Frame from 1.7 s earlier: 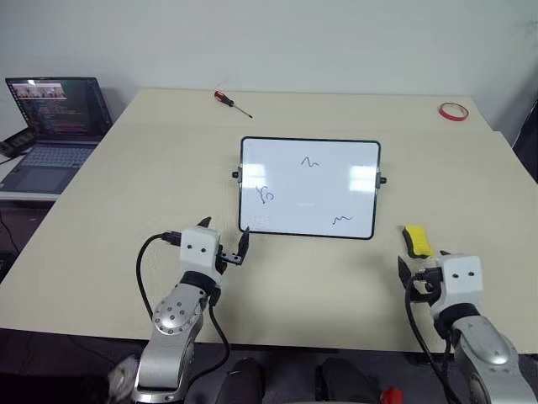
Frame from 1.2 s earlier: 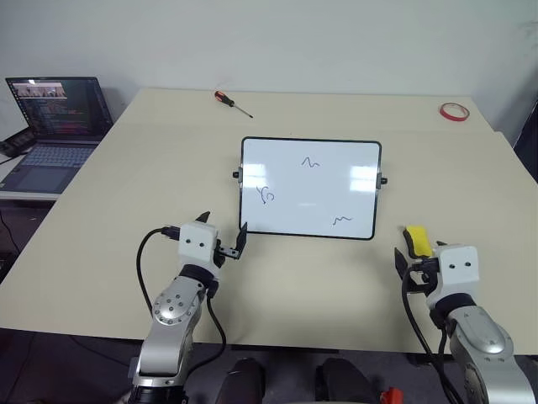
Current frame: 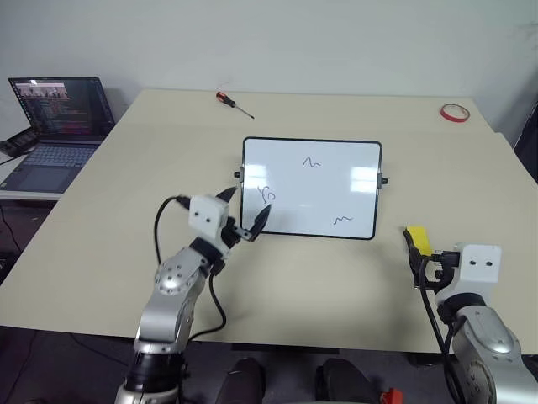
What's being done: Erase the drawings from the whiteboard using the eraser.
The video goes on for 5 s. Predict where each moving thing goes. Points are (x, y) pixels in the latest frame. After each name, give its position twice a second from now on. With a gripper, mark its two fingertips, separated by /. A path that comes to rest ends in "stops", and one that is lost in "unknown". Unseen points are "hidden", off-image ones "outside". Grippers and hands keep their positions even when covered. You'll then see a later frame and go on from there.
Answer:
yellow and black eraser: (417, 242) (417, 242) (417, 242) (417, 242) (417, 242) (417, 242) (418, 239) (419, 235) (419, 228) (413, 211) (390, 187)
left gripper: (236, 187)/(271, 204) (304, 206)/(322, 237) (358, 221)/(363, 263) (353, 217)/(360, 257) (351, 215)/(359, 256) (350, 214)/(359, 255) (350, 214)/(359, 255) (346, 210)/(357, 250) (329, 206)/(346, 241) (305, 212)/(329, 241) (296, 219)/(321, 245)
right gripper: (411, 245)/(456, 246) (417, 236)/(459, 238) (420, 230)/(461, 231) (412, 231)/(452, 229) (401, 233)/(440, 228) (394, 235)/(435, 227) (401, 234)/(430, 230) (406, 230)/(429, 229) (407, 223)/(430, 223) (400, 206)/(423, 206) (374, 183)/(399, 182)

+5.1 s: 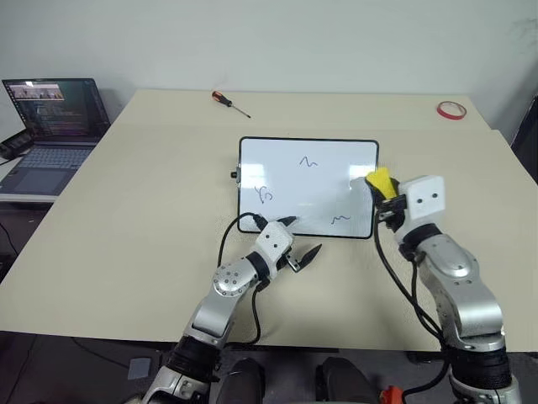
yellow and black eraser: (382, 183) (355, 204) (343, 223) (353, 224) (347, 224) (342, 220) (357, 225) (352, 225) (337, 223) (352, 229) (367, 229)
right gripper: (367, 181)/(392, 178) (344, 204)/(364, 198) (333, 226)/(350, 216) (344, 228)/(360, 217) (338, 228)/(355, 217) (334, 224)/(350, 214) (349, 230)/(365, 219) (344, 230)/(359, 219) (330, 229)/(344, 216) (346, 236)/(360, 223) (358, 233)/(375, 222)

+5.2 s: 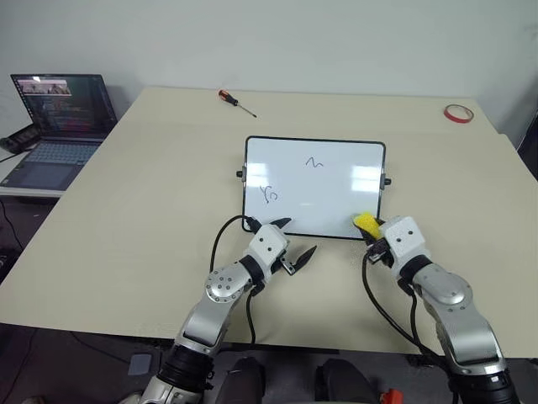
yellow and black eraser: (369, 226) (375, 221) (365, 198) (329, 158) (312, 155) (306, 161) (317, 158) (336, 155) (317, 175) (309, 173) (319, 160)
left gripper: (292, 219)/(317, 246) (292, 215)/(318, 242) (268, 196)/(298, 219) (274, 194)/(303, 215) stops
right gripper: (358, 229)/(377, 220) (363, 223)/(382, 214) (354, 200)/(373, 191) (319, 161)/(337, 151) (303, 158)/(319, 147) (298, 166)/(314, 155) (309, 164)/(325, 153) (329, 160)/(345, 149) (309, 181)/(325, 169) (302, 178)/(317, 167) (313, 167)/(328, 154)

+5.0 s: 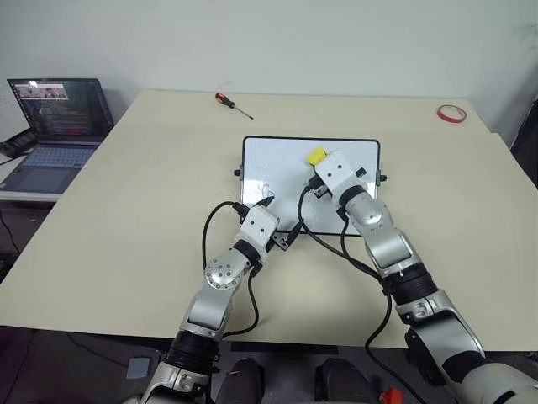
yellow and black eraser: (319, 160) (324, 173) (329, 185) (319, 184) (284, 184) (275, 181) (274, 177) (273, 172) (262, 194) (278, 166) (266, 194)
left gripper: (274, 197)/(303, 219) (258, 203)/(289, 222) (241, 209)/(275, 225) (233, 210)/(268, 224) (231, 217)/(267, 230) (231, 220)/(266, 233) (232, 221)/(267, 234) (233, 221)/(268, 234) (232, 223)/(268, 235) (231, 221)/(266, 233) (233, 219)/(269, 230)
right gripper: (313, 167)/(328, 154) (316, 178)/(332, 166) (320, 189)/(337, 178) (310, 188)/(327, 177) (277, 191)/(291, 177) (268, 188)/(281, 175) (268, 183)/(280, 169) (267, 179)/(279, 164) (256, 200)/(268, 186) (272, 173)/(285, 159) (261, 201)/(272, 186)

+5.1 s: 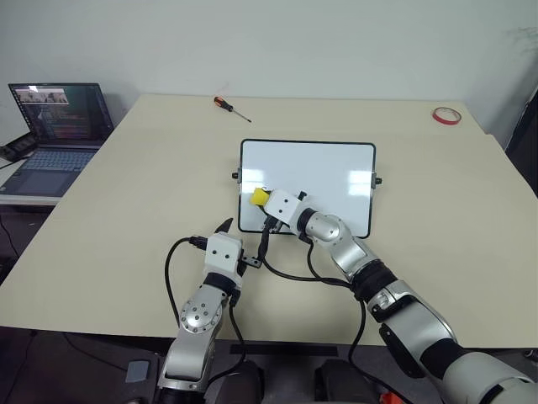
yellow and black eraser: (264, 199) (279, 168) (269, 186) (265, 194) (269, 178) (269, 196) (271, 179) (265, 185) (261, 198) (273, 195) (292, 190)
right gripper: (259, 206)/(269, 192) (273, 176)/(285, 162) (264, 194)/(275, 178) (260, 202)/(269, 186) (265, 186)/(274, 170) (265, 205)/(273, 188) (267, 188)/(276, 172) (262, 194)/(269, 177) (259, 207)/(263, 190) (270, 203)/(276, 187) (286, 198)/(297, 183)

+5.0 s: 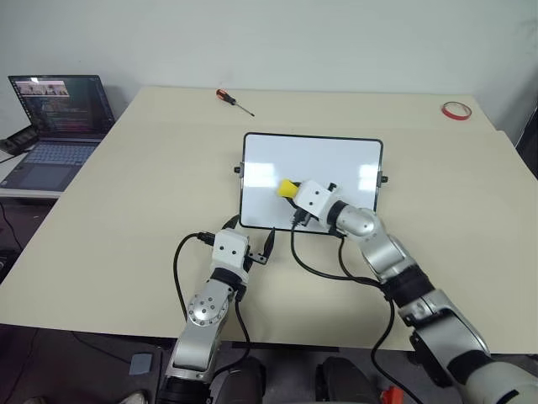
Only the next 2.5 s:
yellow and black eraser: (292, 190) (373, 204) (422, 225) (441, 246) (443, 249) (446, 249)
left gripper: (239, 215)/(275, 227) (288, 203)/(315, 228) (333, 215)/(349, 251) (356, 232)/(364, 272) (355, 232)/(362, 271) (353, 227)/(361, 267)
right gripper: (286, 198)/(297, 183) (364, 208)/(381, 196) (411, 225)/(432, 218) (427, 242)/(452, 240) (427, 246)/(455, 242) (424, 242)/(465, 238)

